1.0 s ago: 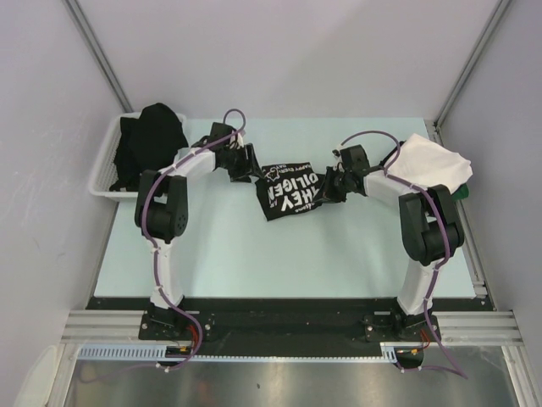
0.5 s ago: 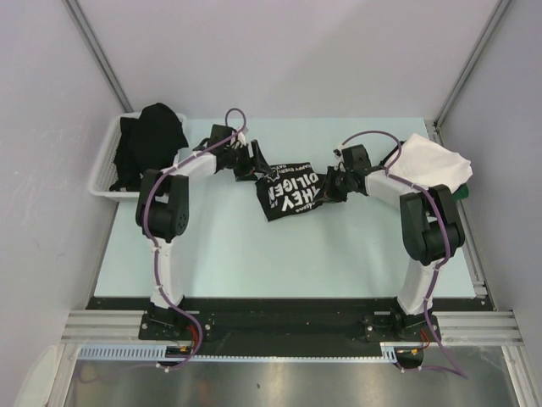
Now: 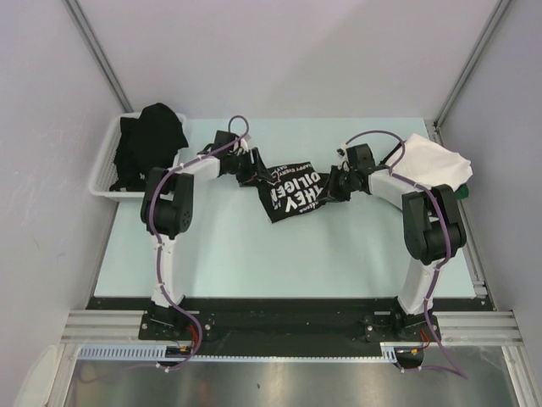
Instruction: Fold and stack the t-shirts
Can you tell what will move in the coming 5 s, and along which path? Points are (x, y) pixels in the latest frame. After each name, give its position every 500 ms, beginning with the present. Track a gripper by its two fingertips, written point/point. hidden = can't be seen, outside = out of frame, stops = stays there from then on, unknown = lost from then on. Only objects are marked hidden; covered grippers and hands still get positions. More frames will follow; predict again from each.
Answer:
black t-shirt with white lettering: (293, 191) (297, 189) (306, 184) (329, 154) (361, 145) (391, 137) (418, 143) (429, 155) (429, 162) (429, 164) (430, 167)
robot's left gripper: (262, 185)/(273, 180) (273, 188)/(273, 188) (282, 172)/(282, 172) (304, 141)/(304, 141) (334, 139)/(334, 139) (364, 129)/(364, 129) (389, 147)/(389, 147) (396, 153)/(396, 153) (396, 161)/(396, 161) (396, 168)/(396, 168) (396, 171)/(396, 171)
robot's right gripper: (319, 200)/(319, 200) (321, 200)/(321, 200) (332, 191)/(332, 191) (357, 162)/(357, 162) (391, 141)/(391, 141) (424, 135)/(424, 135) (458, 135)/(458, 135) (467, 145)/(467, 145) (467, 154)/(467, 154) (471, 156)/(471, 156) (467, 161)/(469, 162)

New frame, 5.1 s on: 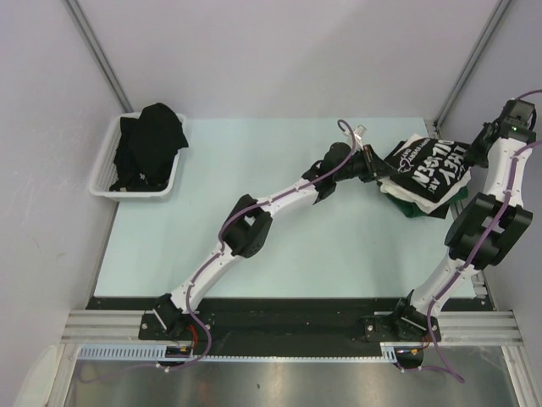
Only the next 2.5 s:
robot's left gripper: (395, 171)/(396, 171) (385, 177)/(393, 174) (368, 168)/(382, 165) (322, 141)/(344, 142) (254, 133)/(283, 135) (223, 146)/(252, 146)
robot's right gripper: (468, 159)/(474, 162) (469, 151)/(496, 167) (441, 125)/(471, 138) (406, 129)/(439, 135) (357, 150)/(390, 147) (327, 154)/(358, 152)

